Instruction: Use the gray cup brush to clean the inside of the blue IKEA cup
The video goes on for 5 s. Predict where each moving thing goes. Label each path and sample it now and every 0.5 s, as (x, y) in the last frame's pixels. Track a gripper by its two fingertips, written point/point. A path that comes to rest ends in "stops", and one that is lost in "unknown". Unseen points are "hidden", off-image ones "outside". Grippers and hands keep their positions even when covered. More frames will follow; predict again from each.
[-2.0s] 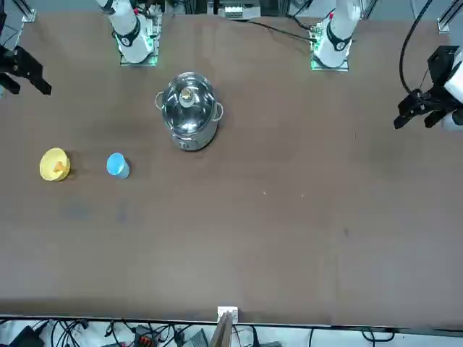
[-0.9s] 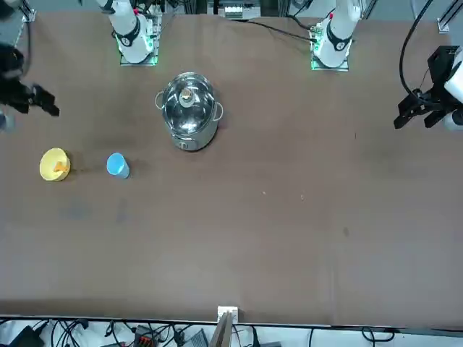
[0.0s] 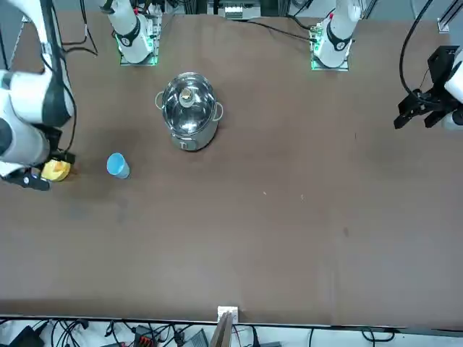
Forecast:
left gripper: (74, 162)/(55, 159) (81, 179)/(71, 159) (79, 179)/(70, 159) (76, 178)/(69, 159) (74, 177)/(68, 159) (72, 176)/(66, 160) (70, 175)/(66, 161) (69, 174)/(66, 163) (68, 173)/(66, 165) stops

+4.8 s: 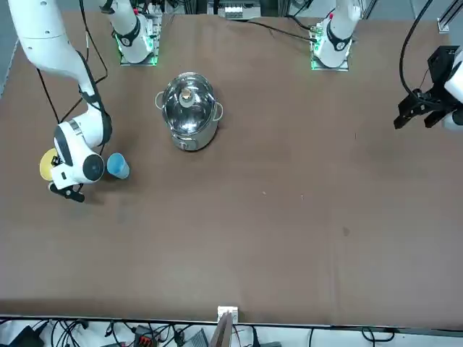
cup brush with orange handle: hidden hidden hidden hidden hidden hidden hidden (83, 163) (100, 164) (114, 164) (117, 161)
left gripper: (67, 171)/(66, 167) (67, 171)/(66, 167) (67, 171)/(66, 167) (67, 171)/(65, 167) (66, 171)/(65, 168) (68, 170)/(67, 166) (74, 168)/(74, 163) (79, 166)/(80, 160) (97, 167)/(97, 161) (111, 167)/(112, 161) (114, 165)/(115, 159)

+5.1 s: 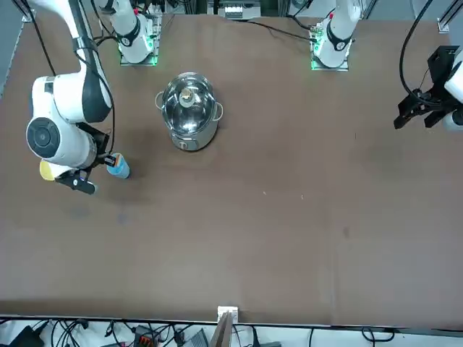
cup brush with orange handle: (117, 160) (118, 161) (114, 162) (110, 163) (110, 166) (116, 169) (119, 169) (120, 165) (116, 164) (111, 168) (115, 169)
left gripper: (115, 164)/(116, 158) (116, 166)/(116, 160) (111, 167)/(111, 162) (105, 169)/(106, 163) (106, 173)/(107, 167) (113, 177)/(115, 171) (117, 177)/(119, 171) (116, 173)/(119, 167) (112, 173)/(115, 167) (105, 176)/(108, 171) (111, 177)/(114, 171)

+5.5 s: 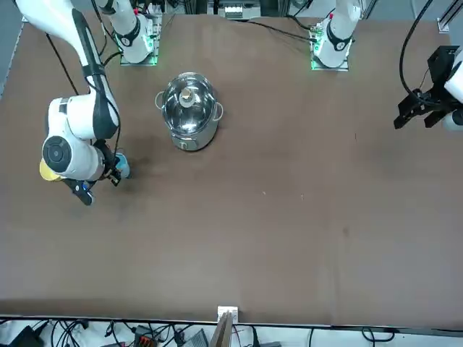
cup brush with orange handle: (120, 170) (117, 167) (113, 167) (112, 171) (118, 171) (121, 169) (122, 165) (116, 163) (109, 168) (111, 172) (119, 171)
left gripper: (117, 178)/(120, 172) (111, 174)/(114, 169) (106, 174)/(109, 168) (106, 176)/(108, 171) (113, 178)/(115, 172) (116, 176)/(119, 170) (117, 172)/(119, 166) (110, 169)/(112, 163) (102, 173)/(105, 167) (105, 177)/(108, 171) (114, 176)/(116, 171)

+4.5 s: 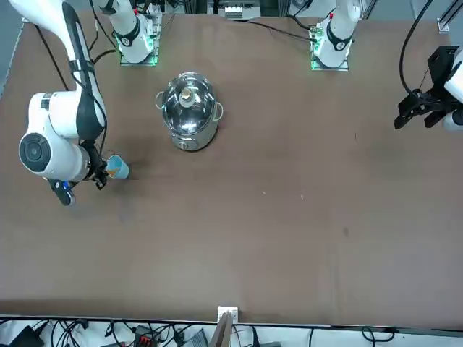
cup brush with orange handle: (111, 172) (119, 171) (119, 163) (109, 157) (86, 155) (73, 158) (66, 159) hidden hidden hidden hidden
left gripper: (105, 177)/(108, 171) (114, 176)/(116, 171) (113, 168)/(115, 163) (103, 163)/(105, 157) (78, 160)/(80, 155) (68, 164)/(70, 159) (63, 168)/(64, 162) (62, 171)/(63, 165) (61, 174)/(62, 168) (61, 176)/(63, 170) (62, 177)/(63, 165)

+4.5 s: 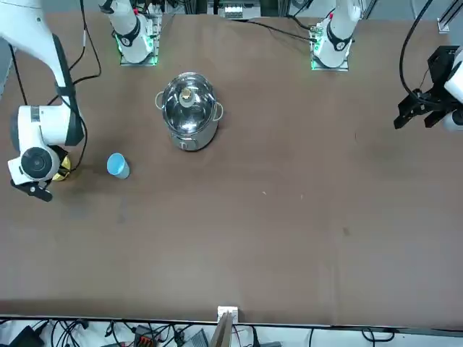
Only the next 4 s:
left gripper: (61, 176)/(63, 170) (62, 177)/(63, 165) (63, 177)/(64, 159) (65, 179)/(62, 154) (64, 173)/(54, 159) (55, 154)/(40, 147) (52, 141)/(26, 137) (53, 126)/(20, 123) (55, 110)/(22, 106)

